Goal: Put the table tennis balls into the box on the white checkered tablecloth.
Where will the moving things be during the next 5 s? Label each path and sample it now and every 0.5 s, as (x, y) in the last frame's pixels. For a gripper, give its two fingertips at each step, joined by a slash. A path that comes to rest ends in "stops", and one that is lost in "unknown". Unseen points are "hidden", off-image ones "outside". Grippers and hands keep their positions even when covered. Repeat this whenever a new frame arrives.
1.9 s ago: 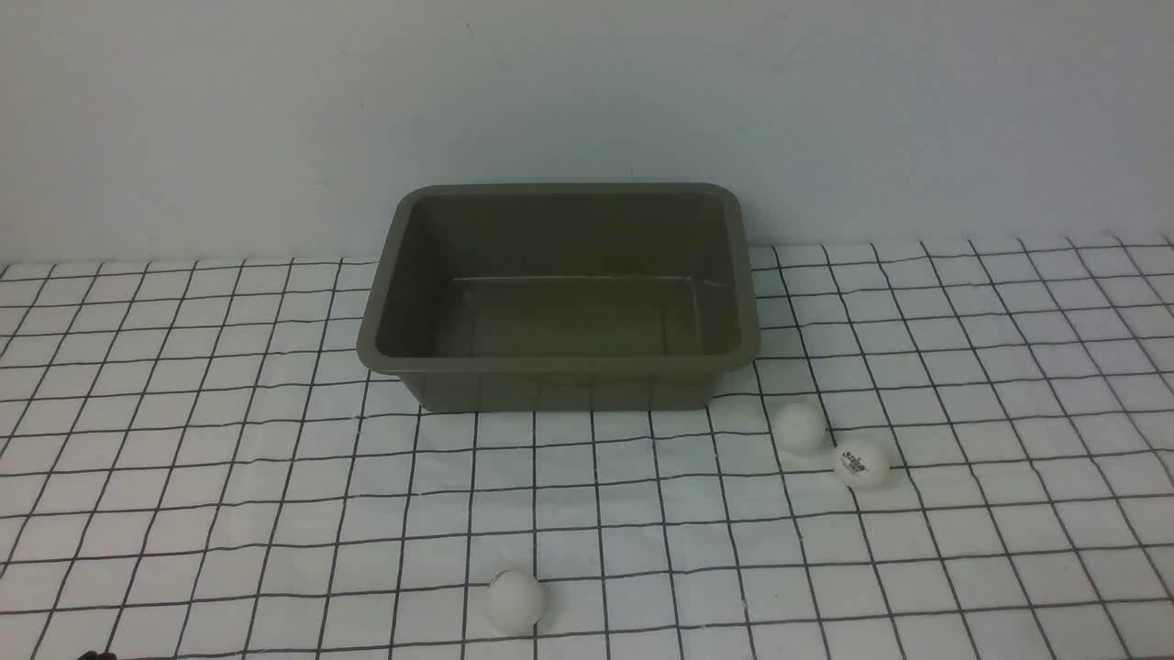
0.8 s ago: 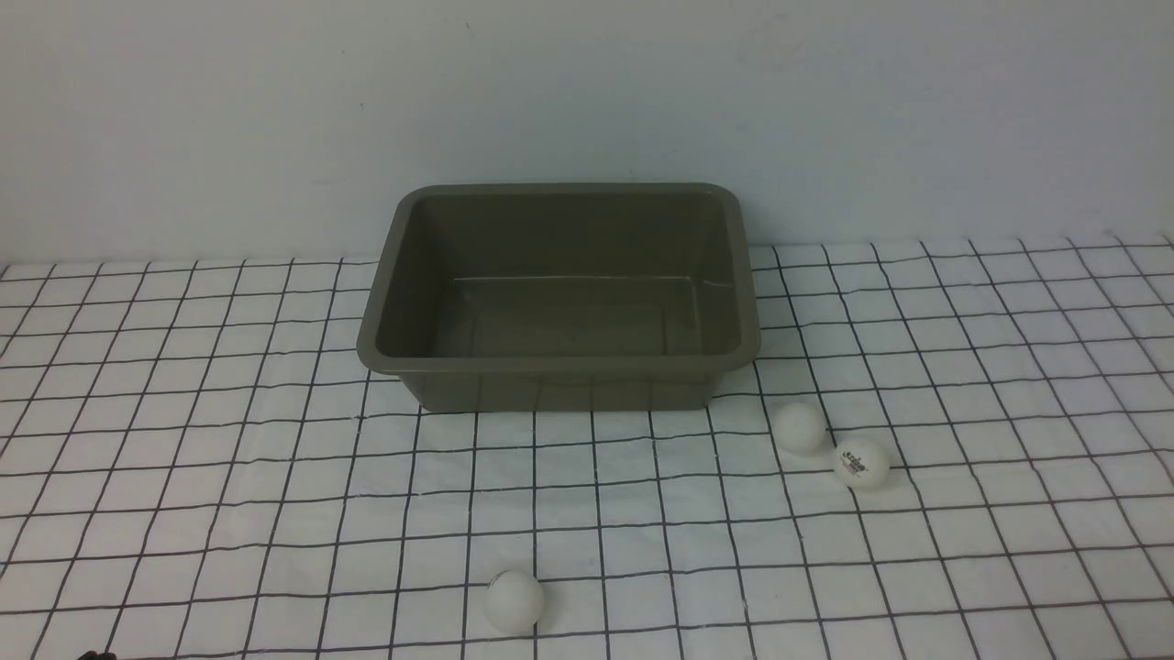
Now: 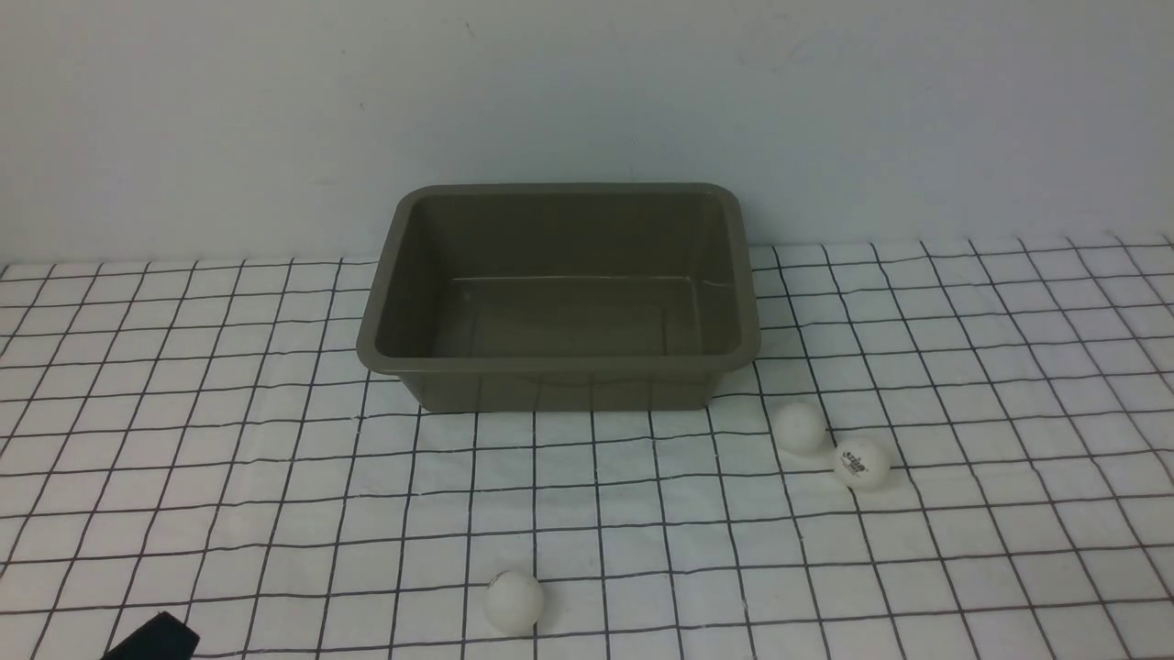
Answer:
robot's left gripper: (169, 630)/(169, 630) (155, 612)/(155, 612) (128, 596)/(128, 596) (123, 593)/(123, 593) (52, 427)/(52, 427) (286, 523)/(286, 523) (299, 573)/(299, 573) (301, 583)/(301, 583) stops
robot's right gripper: outside outside outside outside outside (1068, 371)/(1069, 370) (887, 386)/(896, 379) (861, 389)/(914, 370) (847, 432)/(900, 413) (844, 456)/(895, 435) (826, 483)/(874, 459)

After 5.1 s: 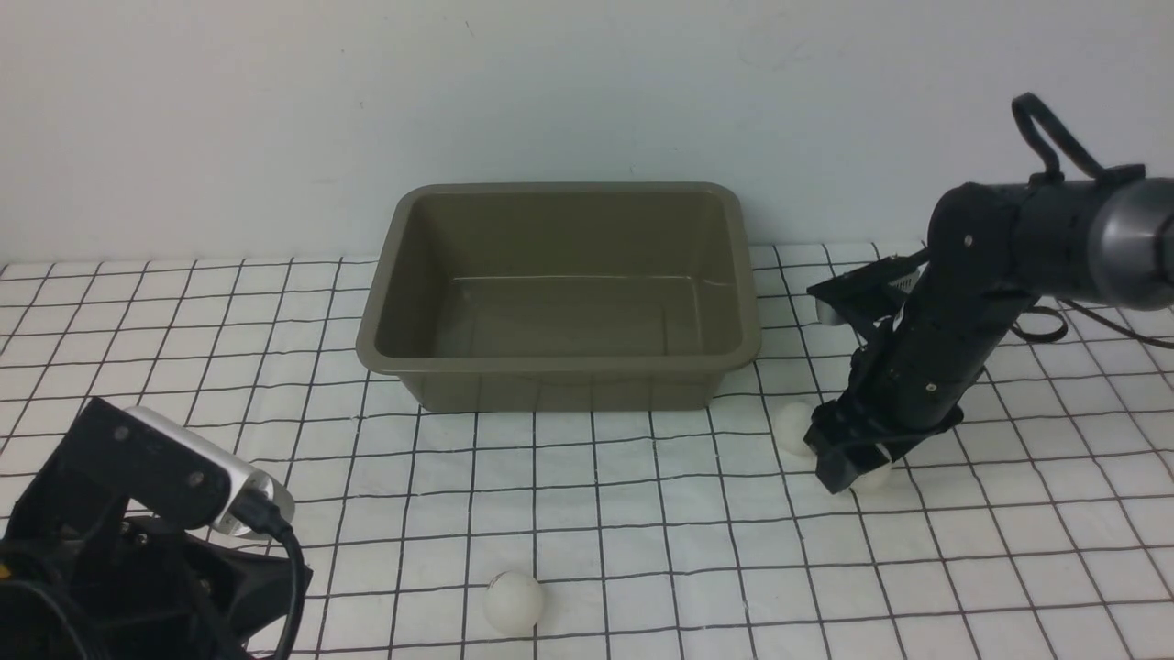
white ball with printed logo: (868, 466) (871, 460) (794, 227) (713, 318) (673, 306) (679, 277) stops
white table tennis ball: (800, 429) (800, 429) (800, 429) (800, 429) (800, 429) (800, 429) (800, 429) (800, 429) (810, 433) (790, 391) (700, 268)
robot's right gripper: (828, 484)/(874, 461) (841, 472)/(879, 453) (767, 251)/(809, 231) (668, 326)/(708, 294) (698, 214)/(752, 177) (815, 354)/(869, 316) (793, 381)/(842, 343) (771, 426)/(816, 390) (779, 445)/(811, 417) (828, 369)/(863, 339) (664, 244)/(702, 218)

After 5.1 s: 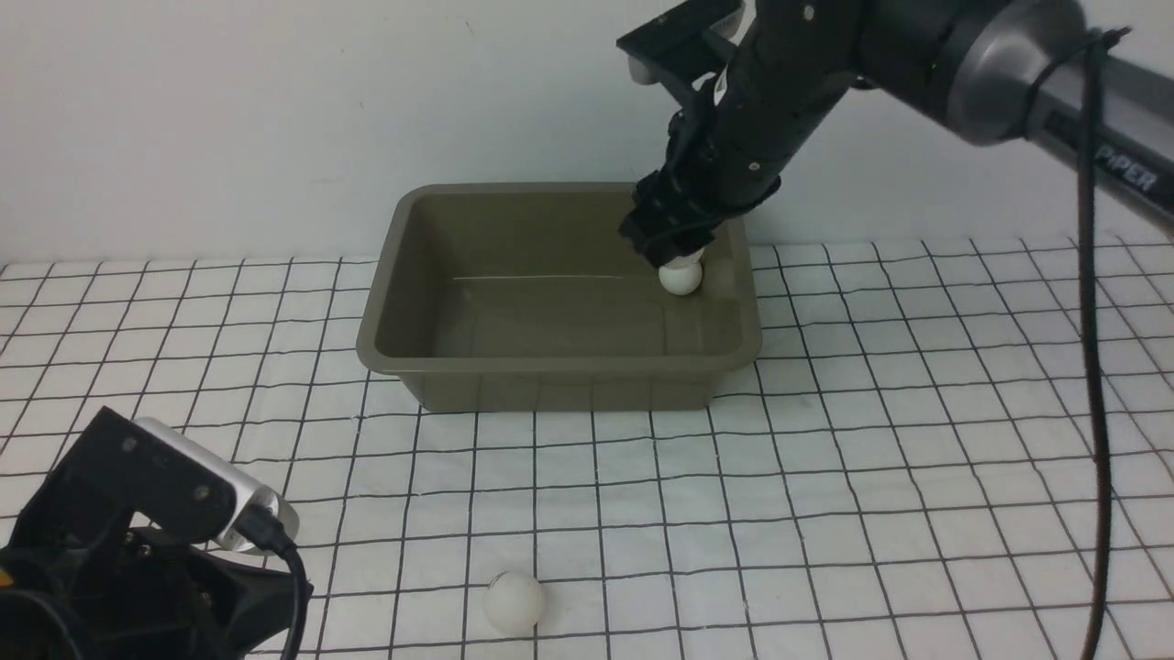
white table tennis ball: (682, 244) (666, 341) hidden (578, 370) (545, 370) hidden (485, 370) (499, 370) (518, 370) (525, 370) hidden
white table tennis ball: (516, 601) (516, 601) (516, 601) (516, 601) (516, 601) (516, 601) (516, 601) (516, 601) (516, 601) (543, 544) (608, 387)
robot's left gripper: (301, 598)/(301, 598) (297, 593)/(306, 600) (341, 509)/(396, 556) (403, 497)/(454, 546) (485, 511)/(537, 564) (471, 514)/(528, 557) (483, 558)/(543, 596) (481, 586)/(541, 623) (495, 586)/(548, 616) (518, 587)/(559, 613) (610, 286)/(653, 315)
robot's right gripper: (654, 258)/(691, 231) (643, 299)/(686, 264) (677, 187)/(731, 145) outside (764, 62)/(836, 12) (763, 73)/(834, 24) (763, 73)/(835, 24) (763, 73)/(835, 24) (763, 73)/(835, 24) (775, 71)/(847, 19) (791, 67)/(863, 13)

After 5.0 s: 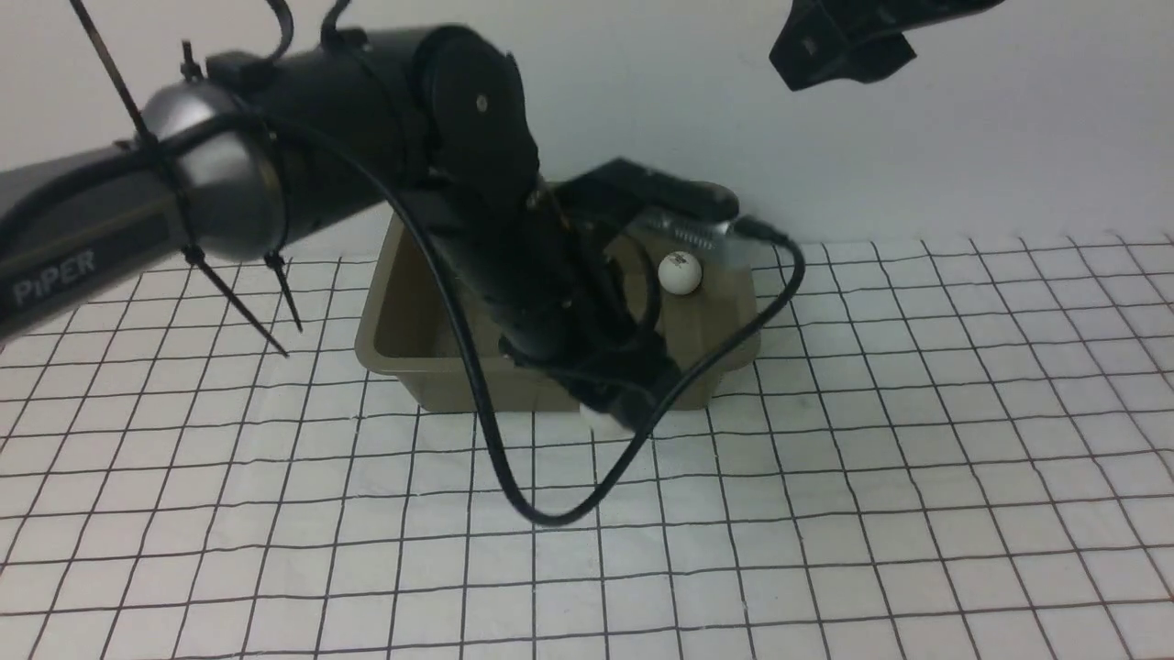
white table tennis ball: (607, 409) hidden hidden (543, 335) (519, 335) stops
robot's left gripper: (611, 316)/(653, 344) (559, 262)/(593, 289) (524, 237)/(564, 276) (432, 65)/(432, 65) (236, 251)/(236, 251) (176, 522)/(176, 522) (155, 514)/(155, 514) outside (35, 629)/(35, 629) (41, 658)/(41, 658) outside
robot's right gripper: (791, 67)/(863, 13) (792, 67)/(863, 13) (794, 66)/(866, 11) outside outside (1169, 467)/(1169, 467) (1169, 469)/(1169, 468) stops

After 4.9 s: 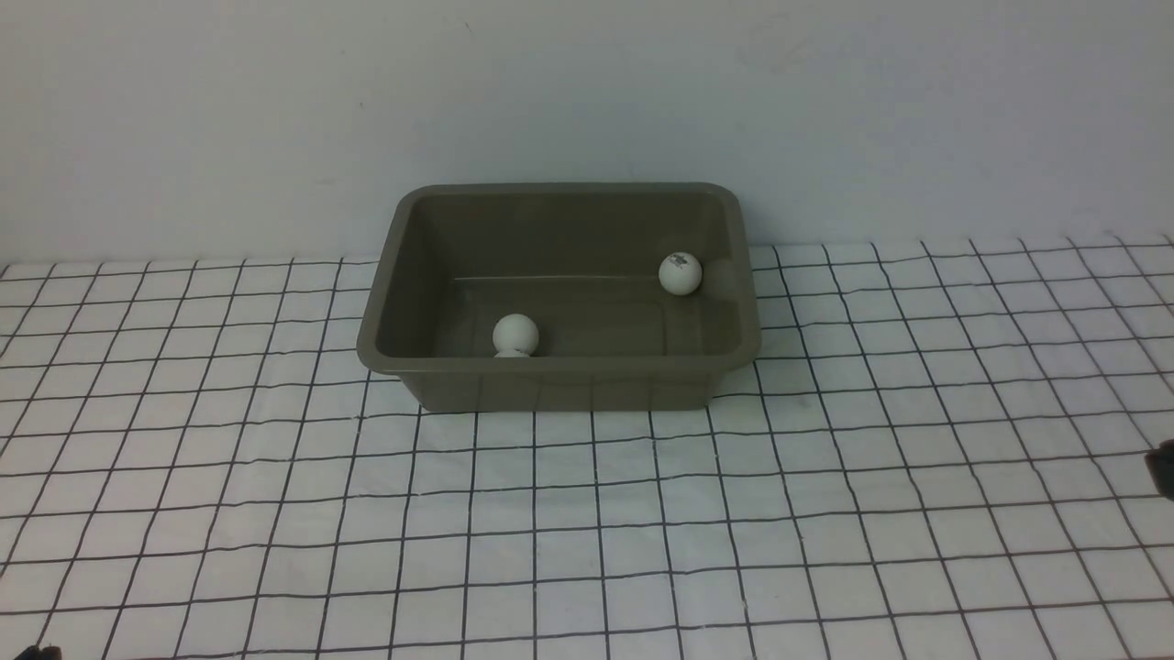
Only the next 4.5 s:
robot's right gripper: (1172, 475)/(1172, 475) outside outside outside outside outside stops

